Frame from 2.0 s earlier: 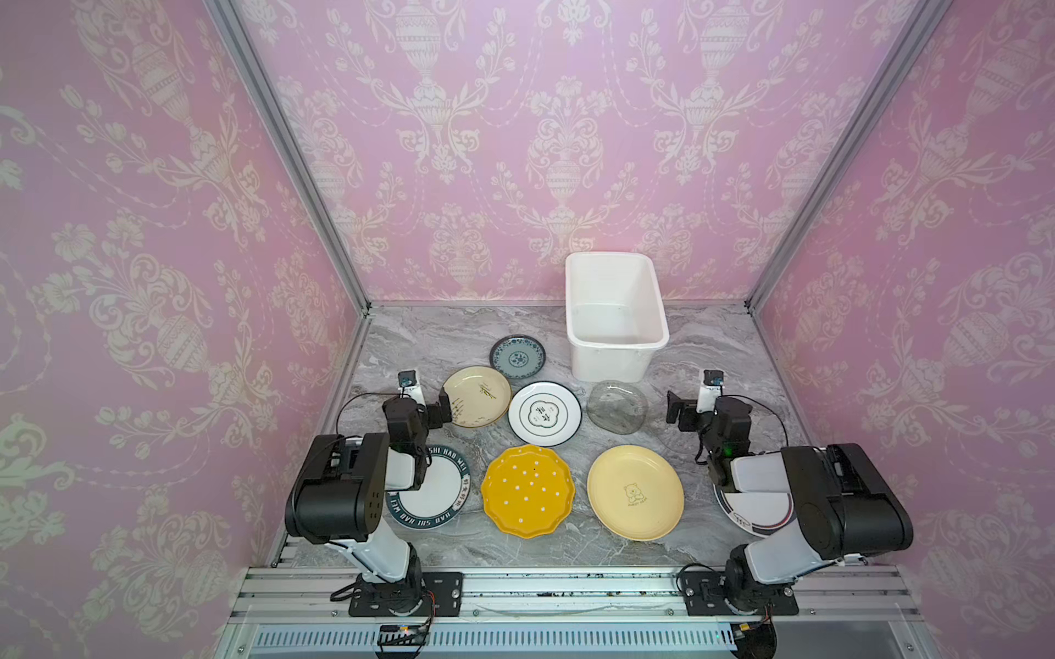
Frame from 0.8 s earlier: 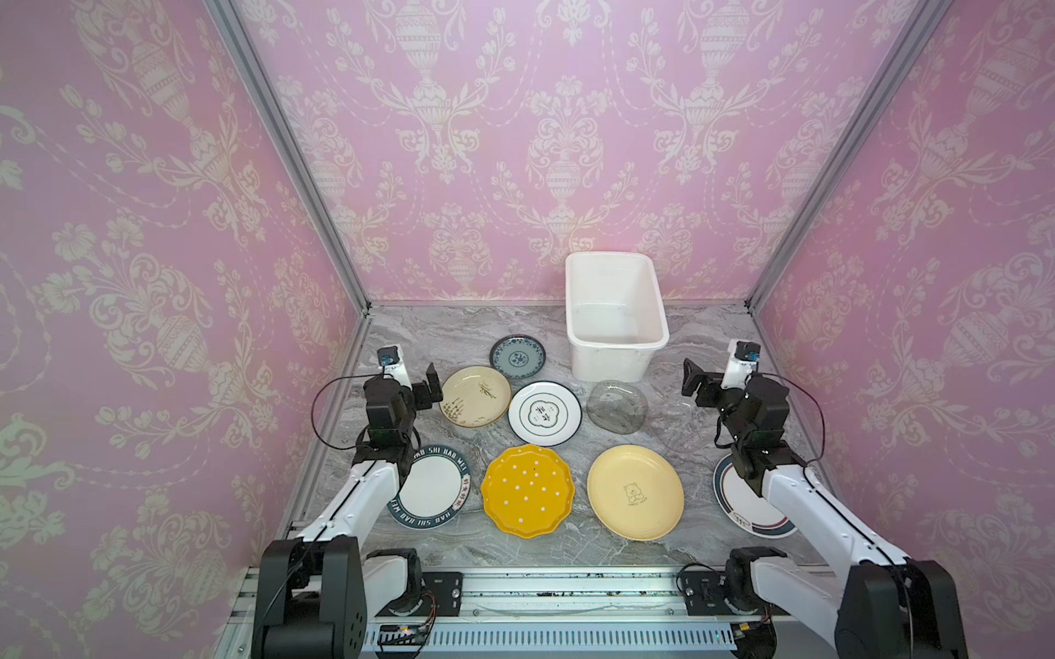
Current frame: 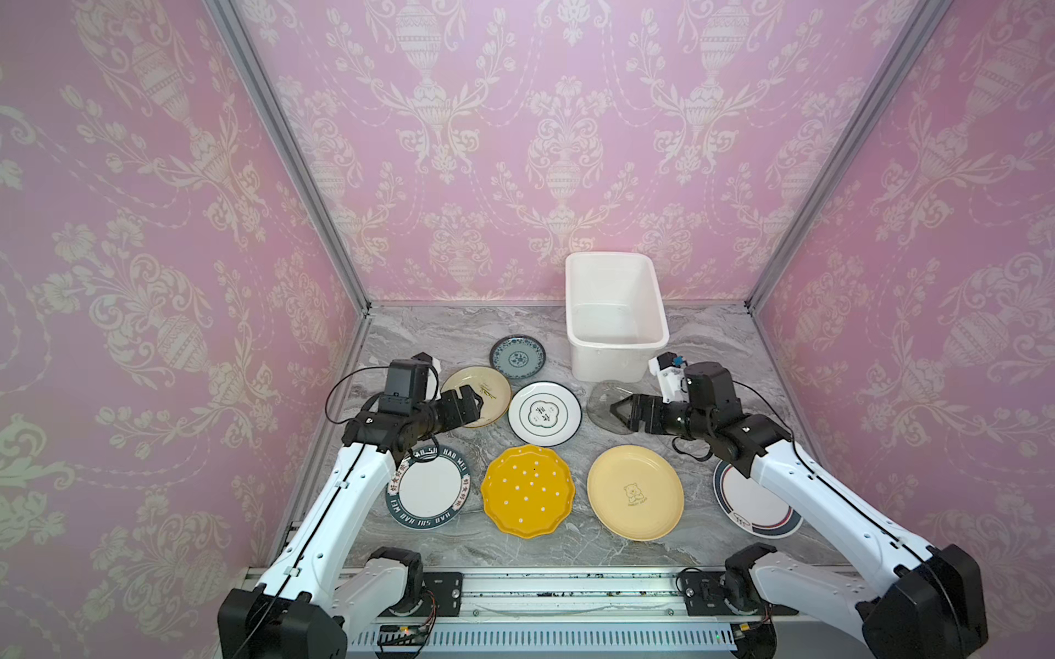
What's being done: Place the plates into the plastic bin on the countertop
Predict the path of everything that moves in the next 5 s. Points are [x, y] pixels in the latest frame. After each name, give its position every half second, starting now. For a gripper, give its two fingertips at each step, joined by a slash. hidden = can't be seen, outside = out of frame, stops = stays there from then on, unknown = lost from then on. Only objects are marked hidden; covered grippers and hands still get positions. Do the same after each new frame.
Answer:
pale yellow plate: [635, 493] [635, 493] [635, 493] [635, 493] [632, 491] [627, 488] [623, 476] [613, 440] [590, 368] [579, 334] [579, 323]
robot's left gripper: [446, 417]/[482, 403] [464, 455]/[502, 446] [496, 431]/[532, 432] [536, 415]/[568, 426] [540, 414]/[573, 425] [539, 411]/[573, 422] [537, 408]/[570, 418] [512, 359]/[545, 359] [525, 328]/[547, 321] [534, 325]/[548, 318] [538, 318]/[541, 317]
robot's right gripper: [611, 408]/[639, 411] [576, 442]/[603, 436] [614, 444]/[646, 443] [650, 473]/[689, 483] [663, 511]/[691, 525] [665, 507]/[676, 513] [663, 501]/[666, 503] [658, 450]/[660, 451] [632, 367]/[633, 367] [618, 336]/[620, 336] [616, 323]/[617, 323]

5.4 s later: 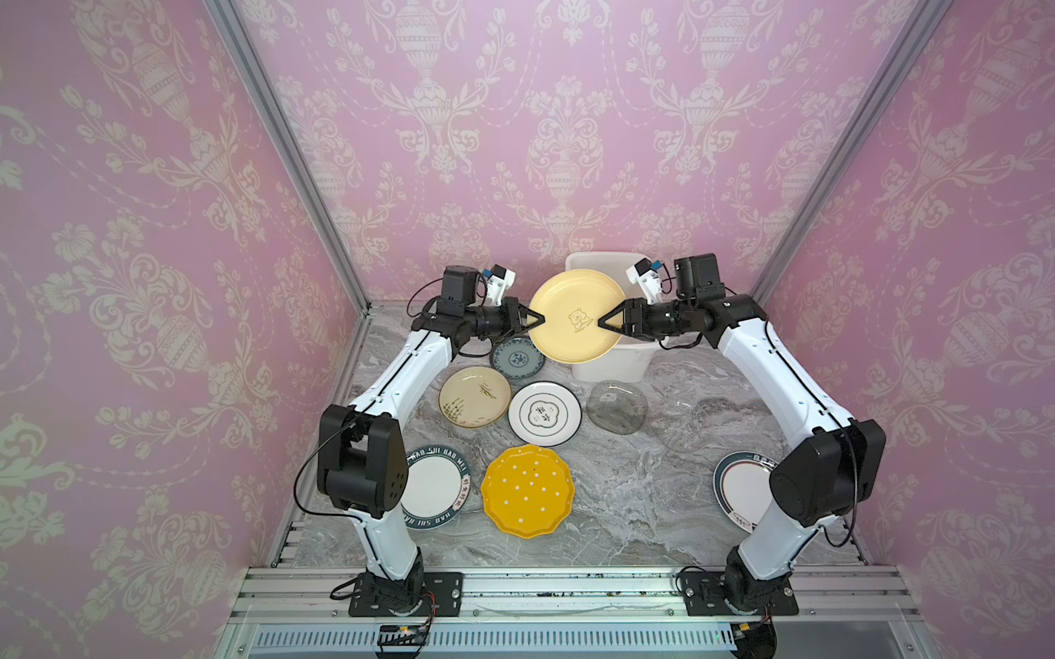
pale yellow plate: [579, 315] [575, 324] [577, 325] [591, 294] [608, 267] [612, 273] [609, 289] [607, 300] [605, 304] [606, 317] [607, 318]
robot's left gripper: [541, 321]/[544, 320] [537, 326]/[539, 325] [535, 327]/[538, 326] [505, 298]/[529, 292] [488, 282]/[522, 278] [493, 283]/[527, 282] [497, 288]/[530, 290] stops
robot's right gripper: [599, 323]/[611, 327] [598, 336]/[605, 338] [604, 338]/[607, 340] [610, 317]/[613, 319] [628, 282]/[629, 286] [614, 290]/[616, 294] [612, 303]/[613, 307] [607, 311]/[608, 315] [603, 313]/[604, 317] [603, 316]/[606, 323] [602, 320]/[608, 333]

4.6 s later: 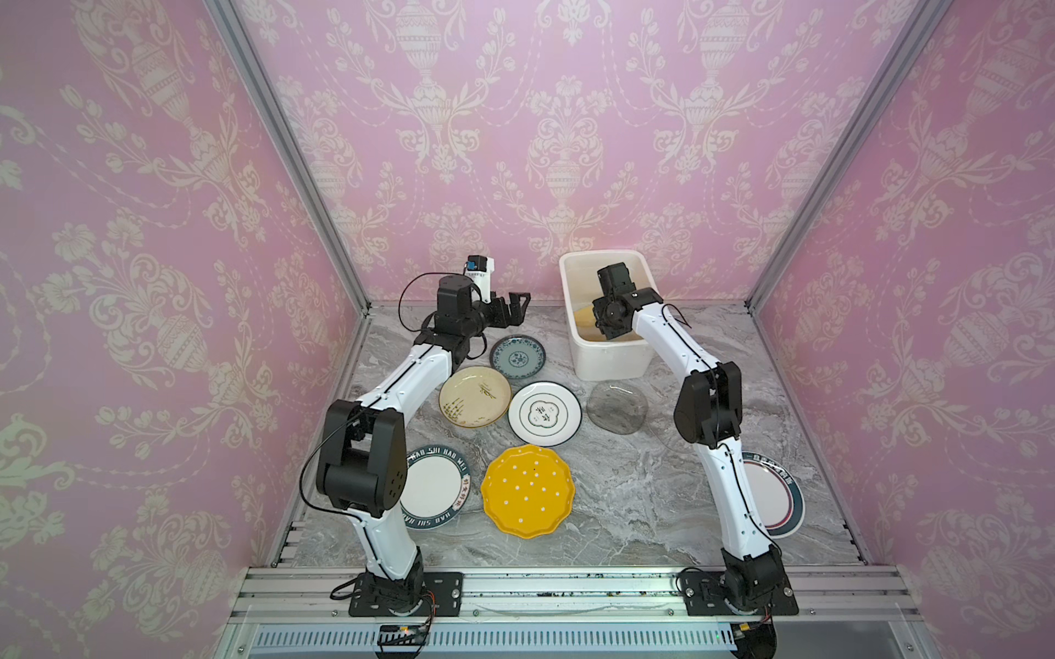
robot's left gripper: [495, 295]/[528, 296] [495, 295]/[528, 296] [491, 293]/[524, 293] [482, 294]/[516, 293] [415, 299]/[451, 285] [438, 358]/[471, 345] [476, 447]/[509, 435] [473, 492]/[507, 478] [475, 499]/[508, 483] [484, 501]/[511, 486] [495, 497]/[513, 486]
robot's right gripper: [603, 315]/[606, 323] [602, 324]/[609, 339] [599, 316]/[613, 340] [601, 312]/[620, 336] [587, 289]/[612, 307] [570, 345]/[591, 348] [571, 455]/[591, 448] [568, 470]/[588, 458] [561, 476]/[580, 464] [560, 482]/[579, 470] [561, 490]/[579, 480]

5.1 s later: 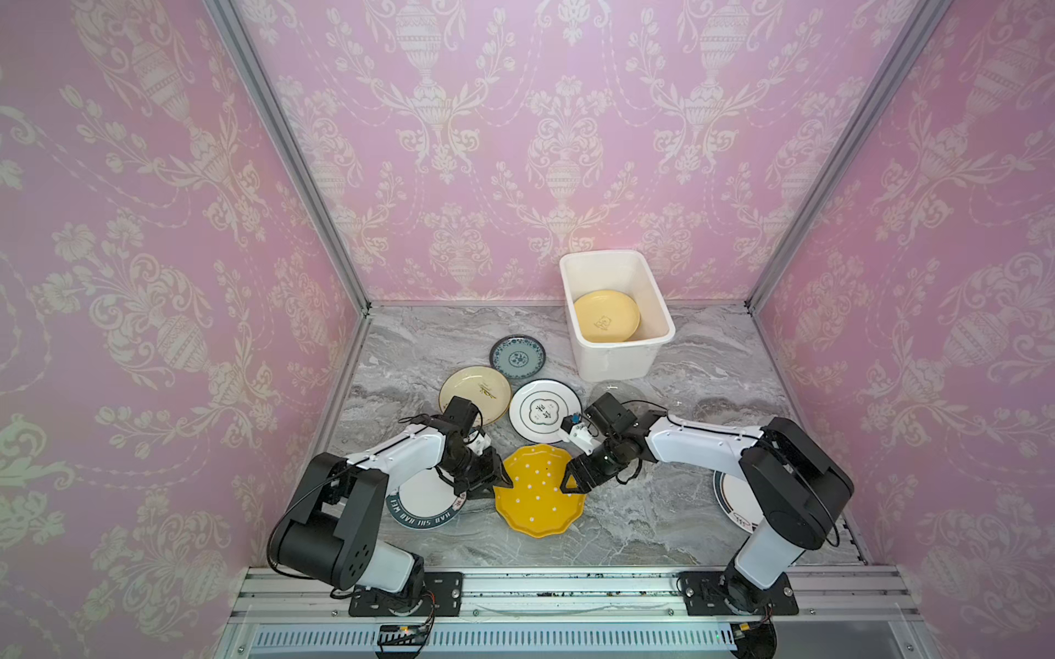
yellow polka-dot plate: [539, 489] [544, 489] [546, 489] [547, 488] [547, 488] [547, 488] [549, 489] [551, 491] [552, 493] [563, 417] [577, 333]
robot's left gripper: [498, 496]/[513, 487] [502, 497]/[510, 492] [504, 497]/[510, 494] [506, 497]/[510, 494] [507, 497]/[510, 495] [507, 497]/[510, 496] [507, 498]/[510, 497] [511, 496]/[513, 495] [506, 486]/[518, 482] [470, 388]/[506, 381] [466, 303]/[504, 298]
robot's right gripper: [561, 491]/[579, 481] [564, 487]/[582, 479] [567, 487]/[583, 480] [568, 484]/[583, 477] [567, 480]/[581, 475] [569, 478]/[581, 476] [569, 479]/[579, 477] [560, 480]/[566, 478] [563, 479]/[567, 478] [575, 421]/[580, 419] [579, 300]/[584, 301]

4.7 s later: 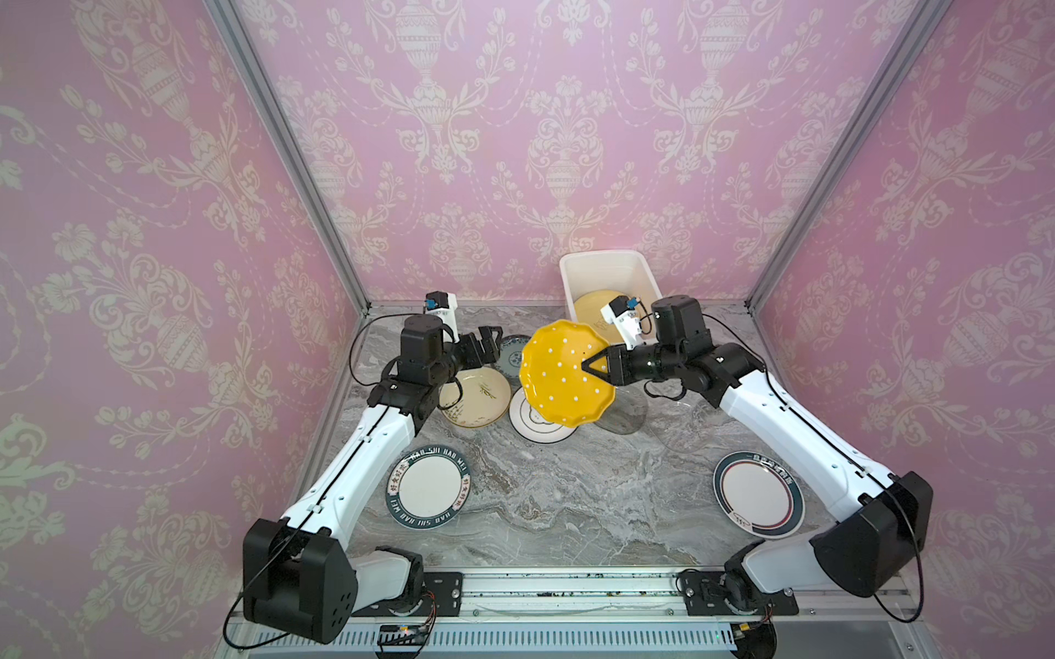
yellow polka-dot plate: [567, 374] [584, 305] [601, 262] [609, 270] [606, 280] [605, 300] [605, 311] stops
robot's left gripper: [464, 338]/[501, 331] [471, 287]/[509, 282] [483, 281]/[518, 276] [486, 281]/[520, 275] [489, 282]/[522, 276] [483, 285]/[516, 279] stops
robot's right gripper: [581, 365]/[587, 364] [584, 280]/[589, 284] [612, 263]/[615, 269] [619, 273]/[620, 280] [611, 283]/[611, 291] [608, 299]/[608, 306] [606, 309]/[606, 316] [607, 302]/[606, 316] [604, 301]/[602, 322] [601, 310]/[600, 333] [600, 308]/[598, 341]

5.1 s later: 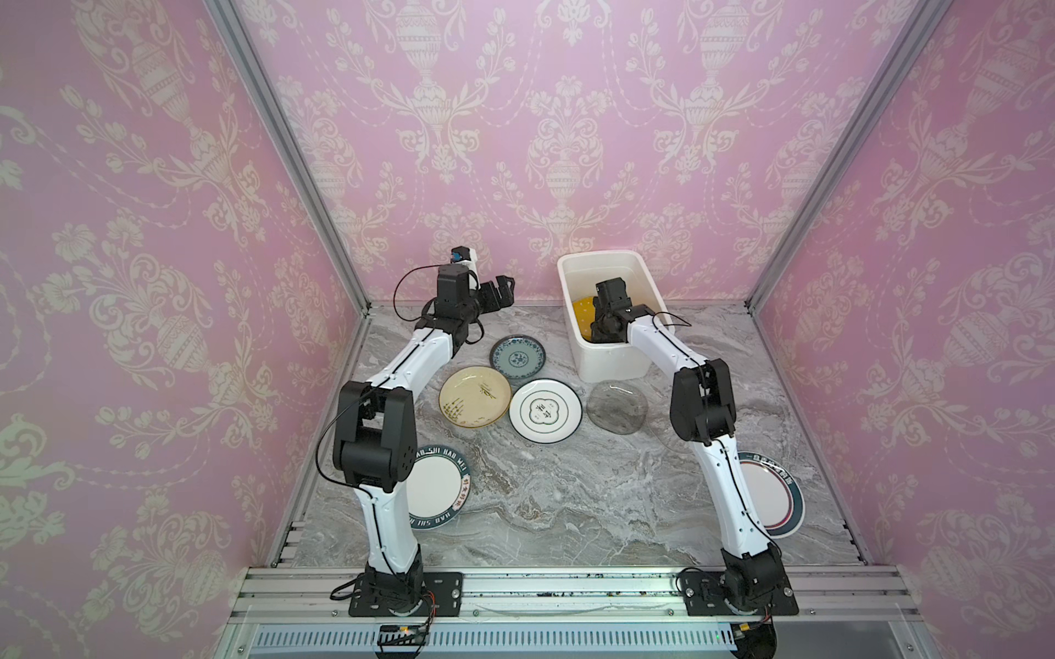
robot's left gripper: [479, 289]/[512, 281] [479, 288]/[512, 281] [455, 286]/[493, 278] [401, 333]/[433, 309] [411, 343]/[444, 321] [395, 414]/[431, 384] [372, 496]/[406, 457] [379, 533]/[402, 490] [390, 526]/[408, 481] [398, 521]/[416, 478] [408, 520]/[425, 476]
robot's right gripper: [600, 307]/[598, 340] [597, 307]/[598, 340] [599, 296]/[607, 331] [592, 270]/[610, 302] [587, 292]/[612, 309] [523, 376]/[544, 370] [464, 427]/[481, 415] [445, 459]/[461, 444] [448, 466]/[464, 450] stops

